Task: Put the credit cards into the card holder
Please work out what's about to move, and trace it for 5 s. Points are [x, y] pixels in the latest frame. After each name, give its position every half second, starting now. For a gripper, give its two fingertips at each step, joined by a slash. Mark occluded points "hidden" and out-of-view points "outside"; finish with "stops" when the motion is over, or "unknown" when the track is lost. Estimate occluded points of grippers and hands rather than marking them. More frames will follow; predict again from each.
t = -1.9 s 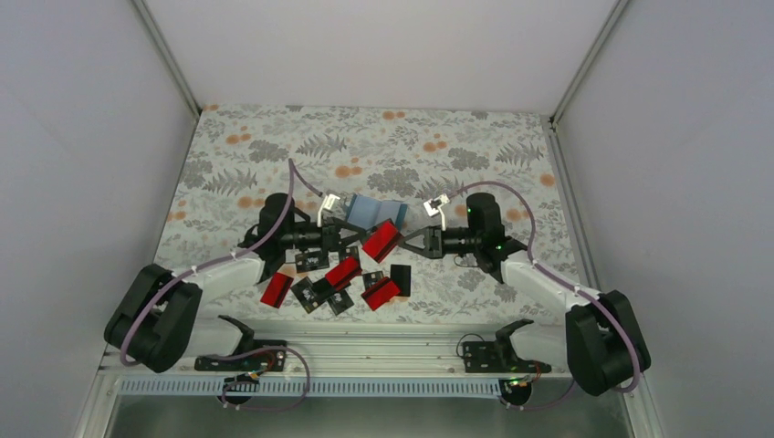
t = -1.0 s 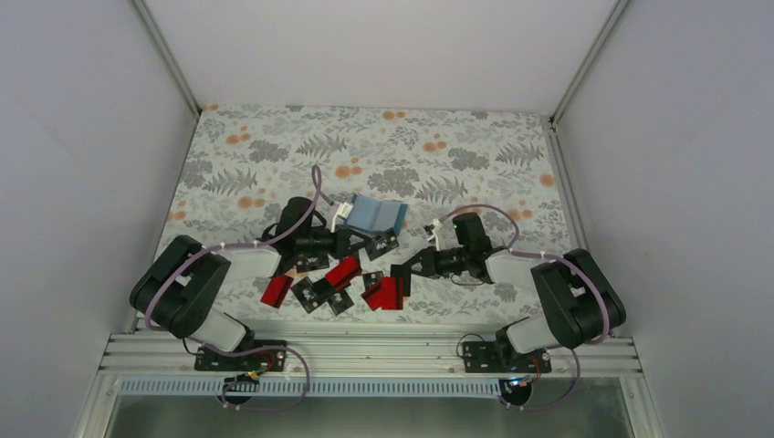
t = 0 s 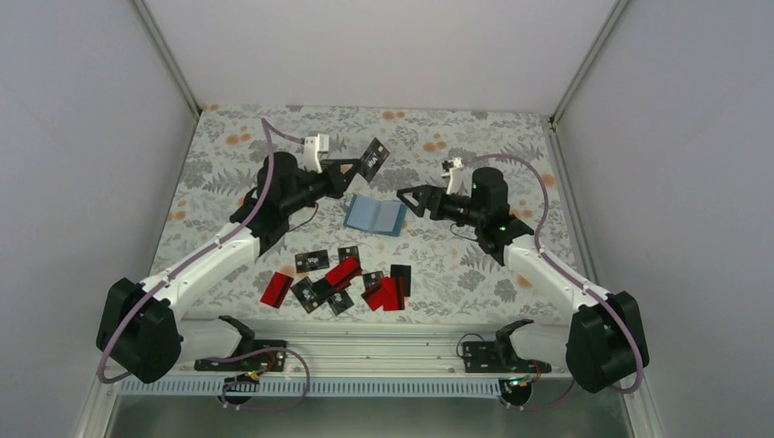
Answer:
black printed card: [373, 160] [377, 145] [380, 135] [382, 133] [383, 133] [383, 133] [375, 141] [376, 178] [376, 207] [379, 214] [380, 219]
robot's left gripper: [359, 162]/[360, 162] [362, 148]/[362, 148] [363, 141]/[363, 141] [363, 140]/[364, 140] [365, 139]/[365, 139] [365, 142]/[366, 141] [345, 177]/[355, 175] [342, 205]/[355, 205] [342, 210]/[355, 211] stops
robot's right gripper: [398, 192]/[414, 193] [398, 162]/[406, 163] [394, 142]/[397, 143] [388, 138]/[389, 138] [385, 138]/[385, 138] [384, 137]/[384, 137] [377, 140]/[378, 140] [377, 198]/[378, 199] [378, 208]/[379, 208] [380, 214]/[381, 215] [381, 220]/[382, 221]

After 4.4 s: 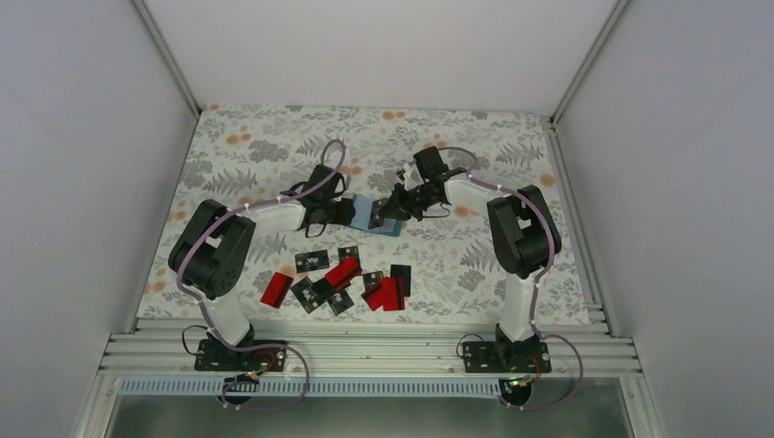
robot's left gripper: [342, 211]/[354, 212] [342, 215]/[354, 216] [343, 213]/[355, 215] [346, 213]/[356, 215] [347, 213]/[357, 215] [347, 215]/[357, 217] stops

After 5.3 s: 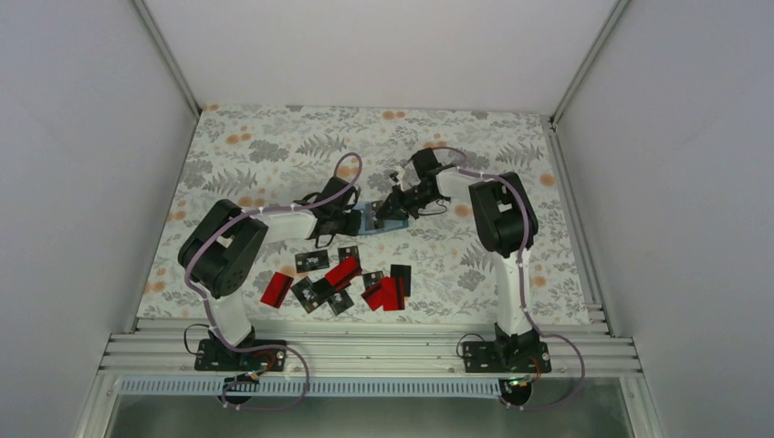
robot's left gripper: [349, 221]/[360, 223] [349, 221]/[360, 223] [349, 221]/[359, 223] [349, 217]/[358, 218] [347, 218]/[355, 219] [350, 216]/[357, 217] [355, 213]/[361, 214] [356, 212]/[362, 213] [357, 212]/[362, 213] [345, 207]/[353, 208] [351, 226]/[359, 226]
robot's right gripper: [376, 217]/[377, 218] [374, 215]/[383, 219] [377, 214]/[392, 217] [383, 208]/[400, 209] [393, 207]/[399, 206] [399, 212]/[400, 212] [397, 215]/[399, 215] [393, 217]/[397, 216] [391, 218]/[396, 217] [388, 213]/[394, 212] [382, 216]/[386, 215]

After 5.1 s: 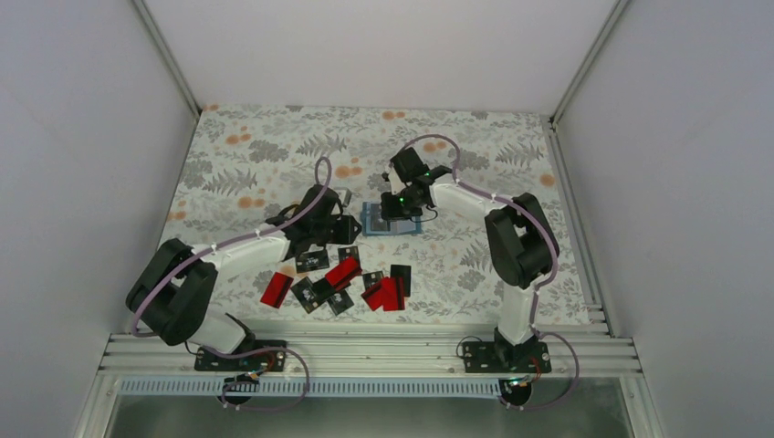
robot's left gripper: [352, 227]/[360, 227] [355, 227]/[364, 227] [356, 231]/[365, 230] [361, 227]/[369, 226] [366, 224]/[374, 223] [369, 225]/[377, 224] [370, 224]/[378, 224] [375, 220]/[380, 220] stops

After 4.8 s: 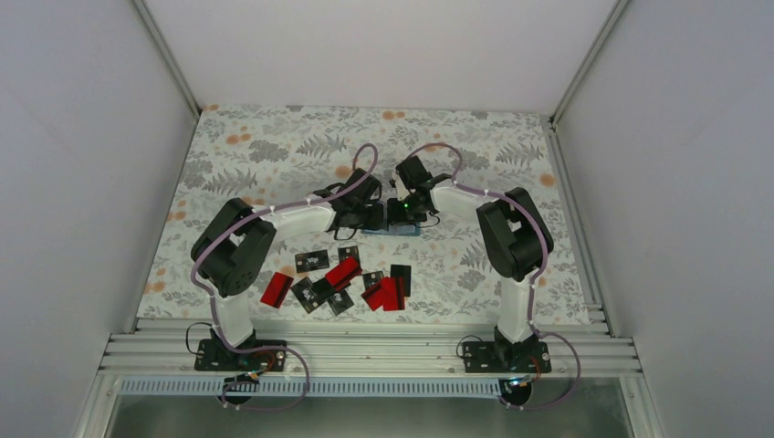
blue card holder: [391, 219] [391, 219] [382, 215] hidden hidden [370, 212] stops
robot's left gripper: [373, 218]/[382, 219] [379, 218]/[382, 219] [376, 213]/[377, 213] [369, 211]/[370, 211] [379, 217]/[391, 221] [386, 207]/[402, 211] [367, 205]/[382, 208] [365, 221]/[379, 225] [378, 250]/[390, 256] [386, 272]/[397, 278] [392, 282]/[402, 290]
robot's right gripper: [390, 221]/[392, 221] [391, 221]/[392, 221] [393, 215]/[395, 215] [415, 220]/[417, 221] [422, 217]/[423, 217] [422, 212]/[424, 212] [419, 212]/[421, 212] [411, 225]/[415, 226] [399, 277]/[407, 278] [408, 300]/[419, 302] [415, 321]/[426, 324]

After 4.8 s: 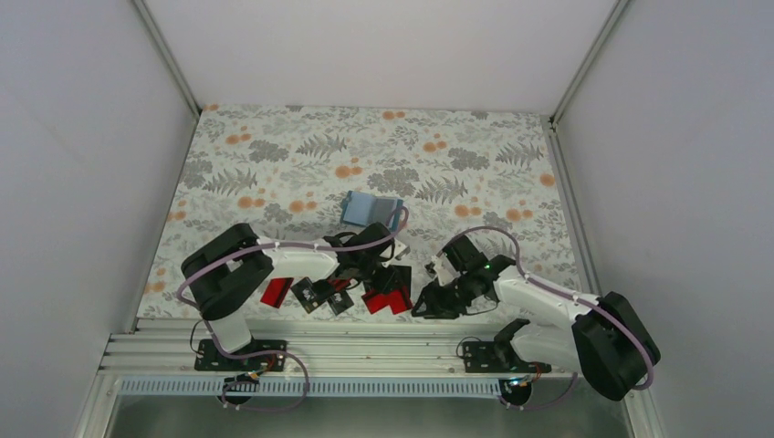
red card with black stripe: [398, 296] [407, 304] [410, 306] [412, 308] [417, 306] [419, 304] [421, 302] [423, 301] [427, 297] [420, 248] [410, 198]
red card with black stripe: [381, 298] [386, 307] [388, 308] [389, 309] stops
plain black card: [400, 282] [408, 285] [414, 288] [419, 291] stops
robot's left gripper: [391, 279]/[401, 286] [396, 287]/[406, 295] [409, 288]/[417, 296] [409, 290]/[417, 298] [411, 295]/[418, 303] [412, 296]/[419, 304] [413, 296]/[419, 305] [413, 295]/[419, 304] [417, 295]/[423, 304] [391, 244]/[400, 251] [346, 187]/[362, 187]
robot's right gripper: [413, 314]/[424, 316] [415, 324]/[427, 327] [419, 319]/[432, 323] [419, 327]/[432, 332] [415, 325]/[428, 333] [416, 324]/[427, 331] [421, 319]/[431, 326] [427, 316]/[433, 319] [428, 306]/[429, 306] [422, 274]/[423, 274] [416, 209]/[417, 209]

